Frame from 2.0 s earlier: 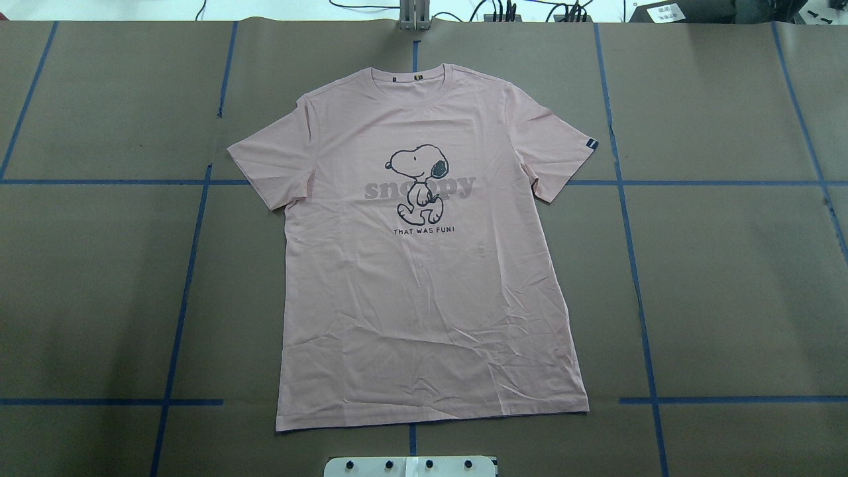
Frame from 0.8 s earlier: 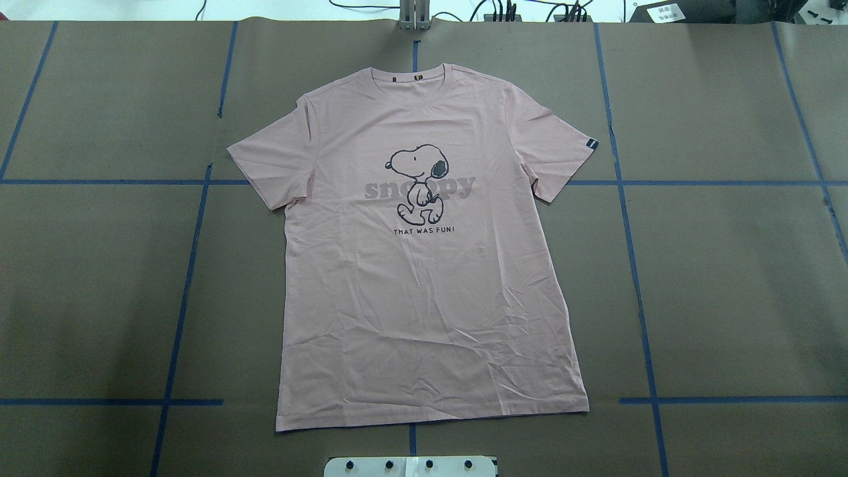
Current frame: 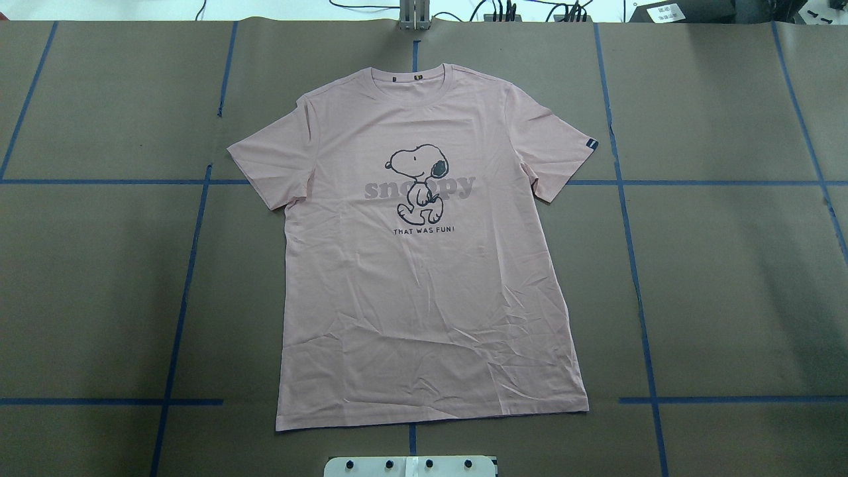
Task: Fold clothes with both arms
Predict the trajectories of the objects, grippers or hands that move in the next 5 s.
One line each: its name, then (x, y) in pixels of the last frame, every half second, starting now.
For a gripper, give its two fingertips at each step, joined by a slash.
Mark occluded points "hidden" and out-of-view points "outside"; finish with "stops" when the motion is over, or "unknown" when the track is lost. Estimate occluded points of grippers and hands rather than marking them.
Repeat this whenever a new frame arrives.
robot's right gripper: outside (715, 104)/(762, 99) (602, 103)/(643, 105) (576, 126)/(609, 127) (575, 136)/(605, 136) (578, 140)/(606, 141) (578, 143)/(604, 143) (588, 144)/(592, 144) (573, 132)/(574, 132) (519, 125)/(520, 125) (483, 134)/(486, 134)

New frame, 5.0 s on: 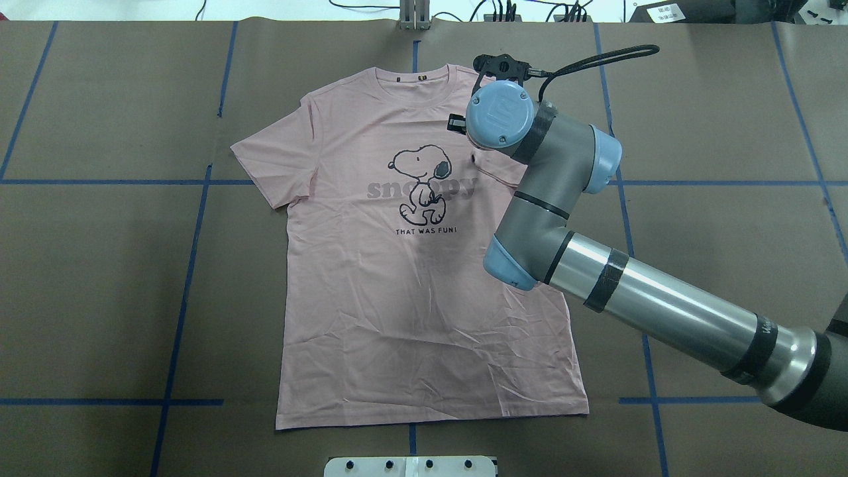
robot's left gripper: outside outside outside outside/(33, 96) (120, 110)/(159, 118) (213, 145)/(240, 144) (229, 149)/(249, 147) (226, 147)/(244, 147) (229, 147)/(243, 147) stops
robot's right gripper: (482, 134)/(486, 134) (461, 120)/(501, 126) (517, 85)/(565, 83) (680, 81)/(724, 70) (780, 95)/(822, 82) (786, 97)/(828, 84) stops

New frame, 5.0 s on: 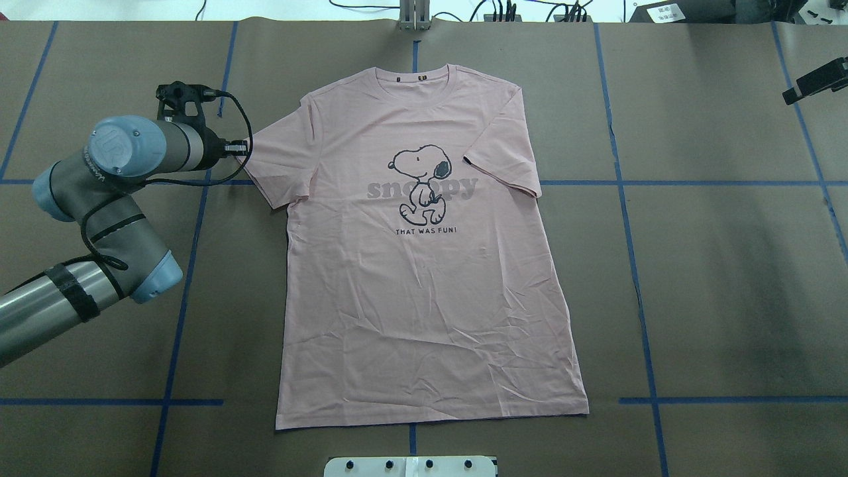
robot's left gripper: (236, 148)/(238, 148) (243, 143)/(243, 143) (274, 130)/(274, 130) (331, 128)/(332, 128) (347, 123)/(353, 123) (327, 128)/(368, 130) (305, 175)/(356, 181) (300, 269)/(352, 274) (282, 347)/(334, 349) (264, 399)/(299, 400) (268, 411)/(292, 412)
robot's right gripper: (787, 98)/(829, 86) (787, 98)/(829, 86) (786, 97)/(828, 85) (786, 97)/(828, 85) (785, 97)/(828, 85) (759, 98)/(804, 92) (689, 182)/(739, 181) (630, 288)/(685, 290) (585, 364)/(640, 367) (574, 380)/(629, 383) (573, 380)/(628, 383)

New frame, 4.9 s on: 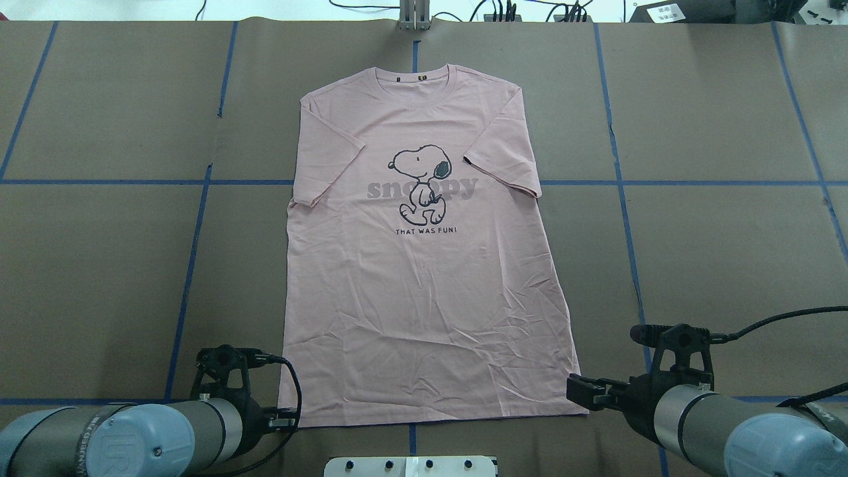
robot's left gripper: (268, 410)/(293, 411) (272, 412)/(289, 413) (273, 413)/(290, 413) (274, 417)/(292, 418) (280, 422)/(289, 423) (284, 423)/(284, 423) (288, 423)/(289, 423) stops
robot's right gripper: (573, 380)/(628, 383) (572, 380)/(628, 382) (572, 380)/(628, 383) (572, 380)/(627, 383) (572, 380)/(627, 383) (555, 380)/(609, 382) (535, 372)/(572, 376) (555, 372)/(592, 376) (562, 375)/(595, 378) (561, 386)/(591, 388) (561, 393)/(587, 395)

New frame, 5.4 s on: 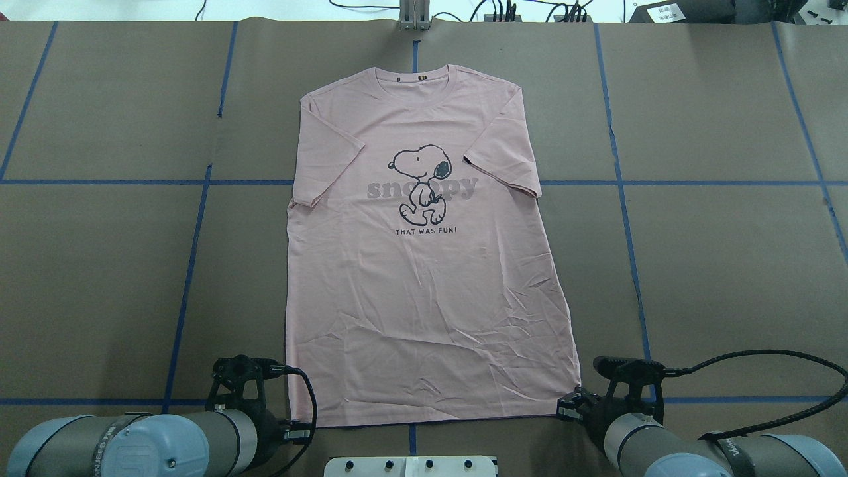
pink Snoopy T-shirt: (425, 256) (429, 261) (437, 294) (439, 293) (431, 241) (428, 233) (428, 226) stops
robot's left gripper: (295, 423)/(296, 423) (297, 423)/(298, 423) (265, 421)/(266, 421) (235, 388)/(236, 388) (248, 276)/(249, 276) (269, 198)/(270, 199) (286, 152)/(287, 153) (274, 122)/(299, 127) (255, 118)/(300, 128) (248, 182)/(294, 192) (278, 261)/(309, 263)
robot's right gripper: (578, 393)/(578, 393) (585, 392)/(586, 392) (636, 407)/(637, 407) (660, 386)/(660, 386) (579, 275)/(580, 275) (561, 192)/(561, 192) (542, 146)/(542, 146) (526, 115)/(551, 116) (537, 118)/(584, 116) (550, 125)/(598, 123) (550, 125)/(598, 123)

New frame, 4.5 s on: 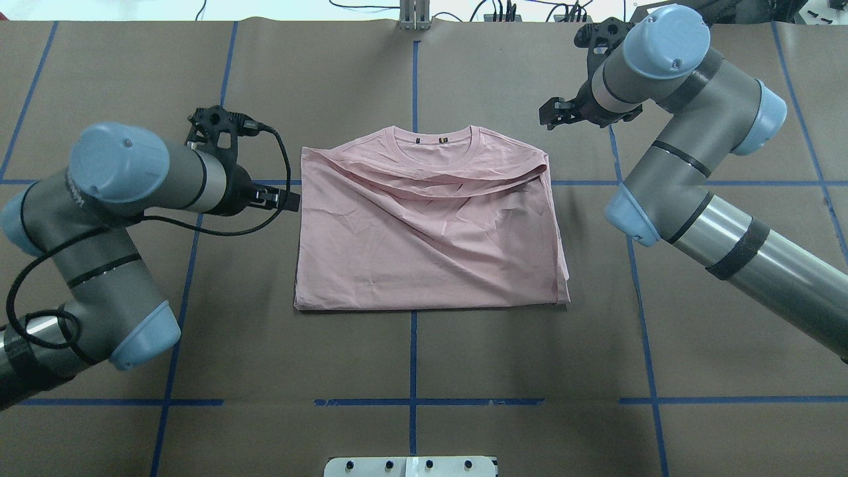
pink Snoopy T-shirt: (428, 224) (428, 224) (428, 224) (428, 224) (428, 224) (427, 223) (426, 221) (424, 218) (389, 203) (336, 181) (320, 173)
robot's left gripper: (248, 179)/(294, 188) (278, 259)/(309, 261) (288, 291)/(317, 292) (295, 298)/(316, 300) (296, 299)/(317, 300) (296, 299)/(318, 301) (302, 299)/(313, 300) (301, 288)/(302, 288) (255, 223)/(255, 223) (208, 126)/(209, 127) (218, 73)/(219, 73)
robot's right gripper: (550, 125)/(598, 123) (550, 125)/(598, 123) (551, 125)/(598, 123) (551, 125)/(599, 123) (551, 125)/(599, 123) (552, 126)/(600, 124) (552, 126)/(600, 124) (552, 126)/(600, 124) (549, 123)/(597, 120) (541, 122)/(590, 120) (533, 123)/(581, 122)

